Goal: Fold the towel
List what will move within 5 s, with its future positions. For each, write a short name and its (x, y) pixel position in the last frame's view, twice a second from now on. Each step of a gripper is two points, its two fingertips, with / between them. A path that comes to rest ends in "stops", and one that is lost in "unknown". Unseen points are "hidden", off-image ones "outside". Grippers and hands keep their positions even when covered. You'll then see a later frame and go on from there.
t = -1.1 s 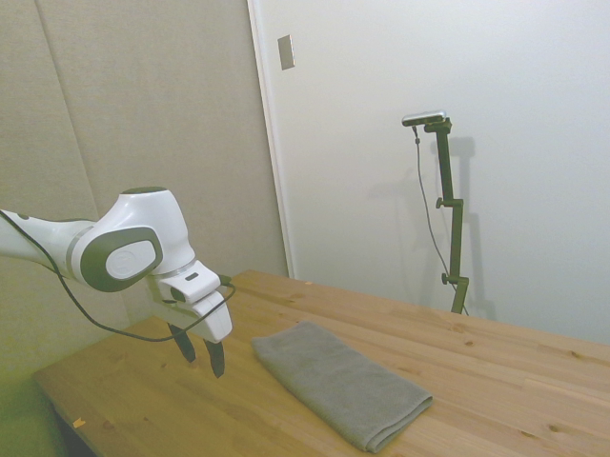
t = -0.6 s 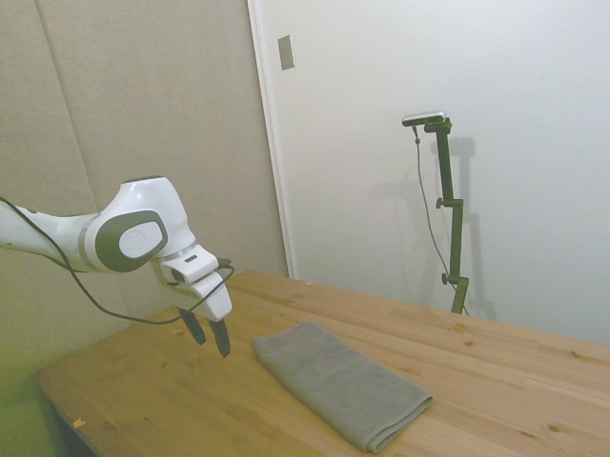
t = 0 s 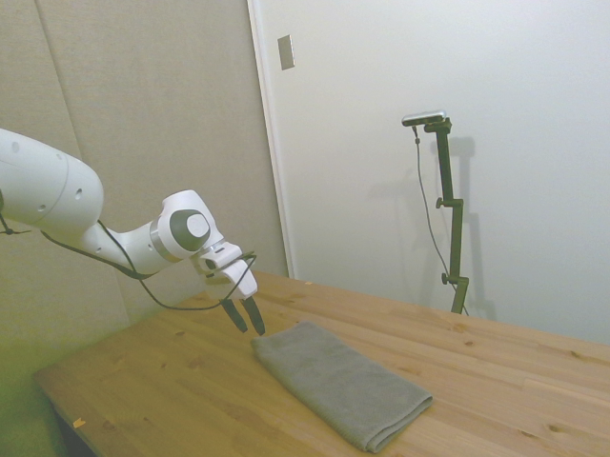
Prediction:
gray towel: (341, 385) (341, 385) (341, 385) (341, 385) (341, 384) (342, 384) (342, 384) (341, 382) (337, 378) (340, 376) (343, 371)
gripper: (261, 331)/(246, 329) (265, 321)/(254, 324) (270, 325)/(260, 331) (278, 332)/(268, 339) (284, 337)/(273, 342) (285, 337)/(274, 342) (283, 341)/(278, 344) (279, 339)/(278, 340) (277, 325)/(277, 325) (294, 319)/(294, 319) (308, 310)/(308, 310)

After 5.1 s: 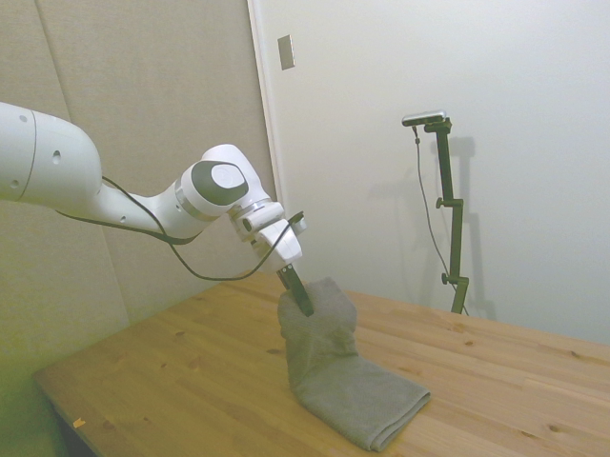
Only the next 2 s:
gray towel: (344, 369) (355, 379) (366, 388) (367, 397) (368, 406)
gripper: (311, 313)/(311, 313) (328, 343)/(328, 343) (351, 359)/(351, 358) (362, 371)/(359, 368) (339, 350)/(324, 340)

